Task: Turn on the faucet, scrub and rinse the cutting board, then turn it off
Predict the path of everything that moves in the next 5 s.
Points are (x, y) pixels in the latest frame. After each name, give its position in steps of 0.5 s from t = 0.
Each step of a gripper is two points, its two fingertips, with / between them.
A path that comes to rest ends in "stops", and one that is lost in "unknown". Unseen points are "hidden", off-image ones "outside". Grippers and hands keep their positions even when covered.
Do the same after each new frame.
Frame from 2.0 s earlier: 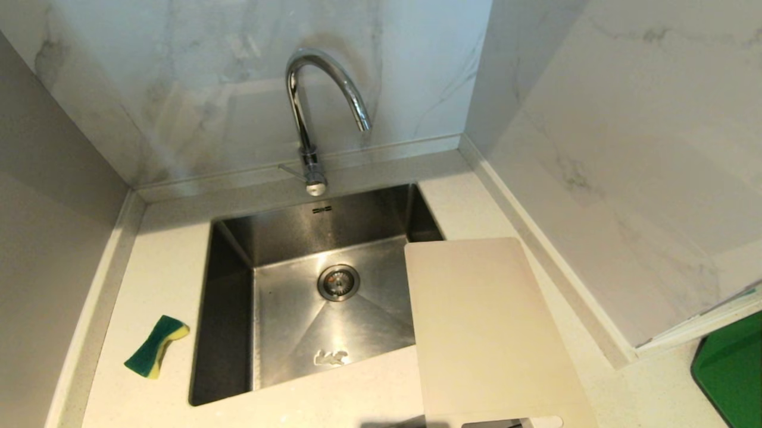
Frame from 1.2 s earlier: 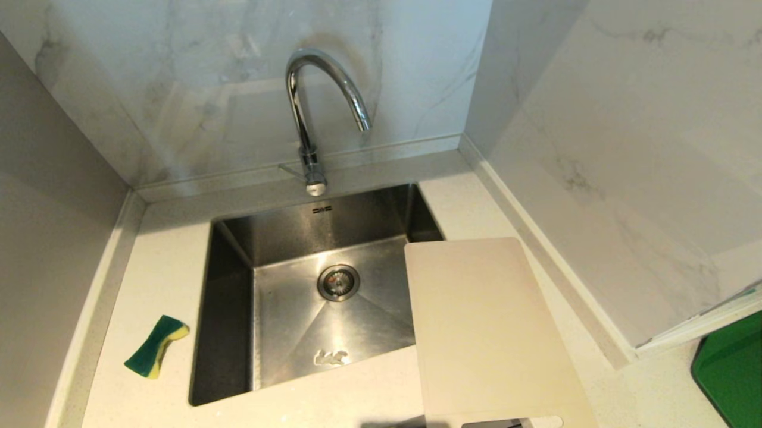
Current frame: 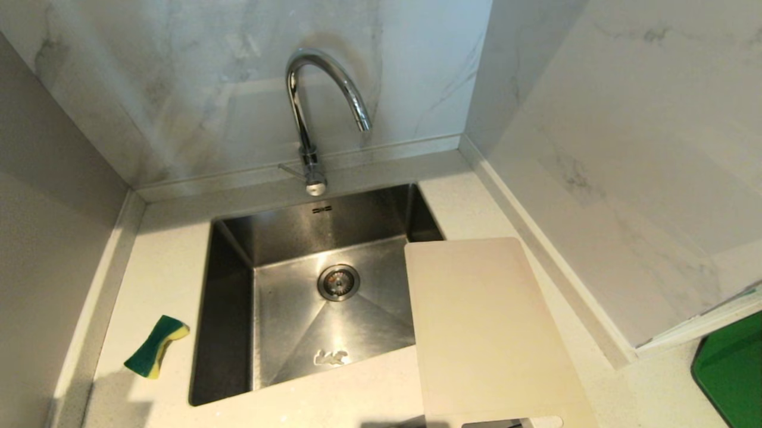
robot's left gripper: outside outside (82, 204)/(84, 204) (191, 177)/(192, 177) (259, 171)/(261, 170) (265, 170)/(294, 156) (264, 175)/(301, 147) (260, 194)/(296, 161) (261, 194)/(298, 160) (257, 187)/(295, 154) (262, 190)/(301, 162)

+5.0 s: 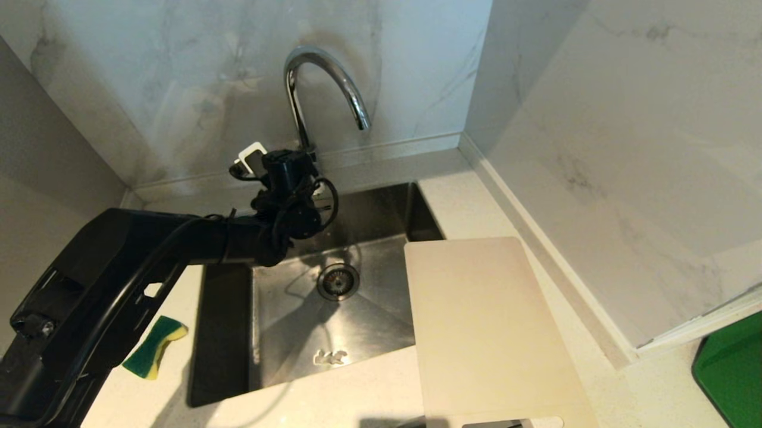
robot's left gripper: (262, 190)/(301, 162) (260, 200)/(299, 173) (258, 204)/(296, 176) (256, 215)/(294, 186) (273, 203)/(310, 171) (267, 190)/(302, 154) (265, 190)/(301, 156) (262, 194)/(297, 161) (256, 197)/(291, 166) (254, 199)/(289, 168) (254, 206)/(288, 174)

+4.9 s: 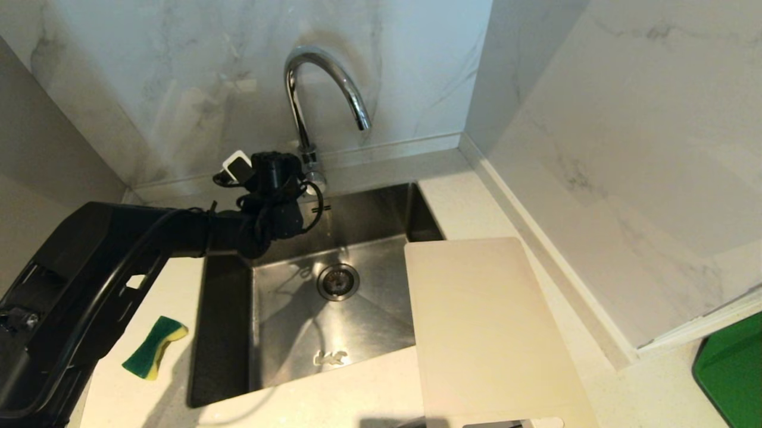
robot's left gripper: (254, 202)/(289, 171) (254, 207)/(288, 173) (254, 211)/(288, 177) (247, 192)/(282, 155) (223, 182)/(265, 144) (182, 184)/(239, 148) (172, 200)/(207, 184) (150, 244)/(151, 243) (120, 290)/(121, 290) (110, 313)/(111, 313) (114, 335)/(116, 335)

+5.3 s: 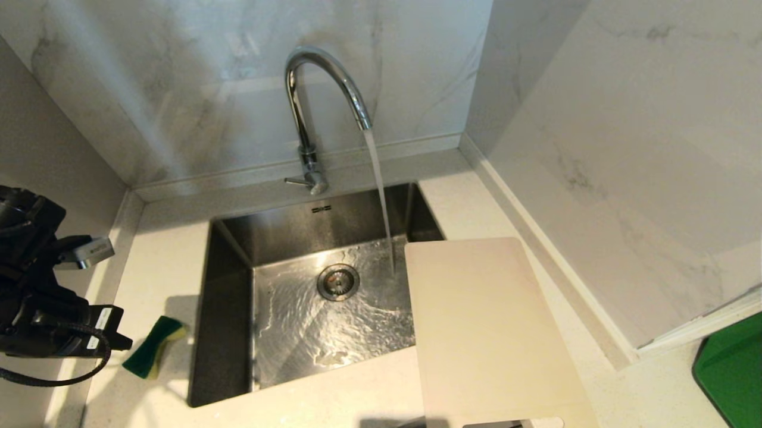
robot's left gripper: (123, 347)/(124, 347) (125, 346)/(127, 346) (124, 346)/(126, 346) (130, 355)/(132, 355) (130, 359)/(132, 359) (132, 364)/(133, 364) (134, 352)/(151, 354) (123, 341)/(161, 350) (122, 341)/(167, 351) (129, 345)/(174, 354) (144, 348)/(159, 351)

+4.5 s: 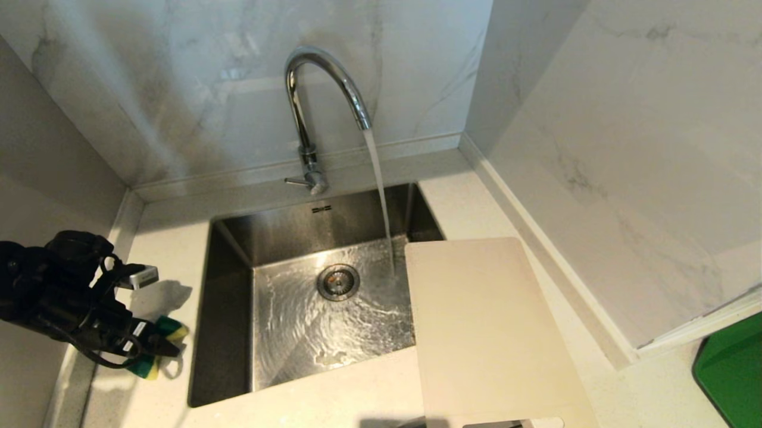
green and yellow sponge: (156, 347) (150, 339) (144, 331) (123, 297) (78, 272) (20, 265) hidden hidden hidden hidden hidden
robot's left gripper: (129, 345)/(174, 354) (142, 348)/(162, 351) (149, 342)/(151, 342) (128, 298)/(130, 298) (85, 276)/(86, 276) (13, 268)/(14, 267) outside outside outside outside outside

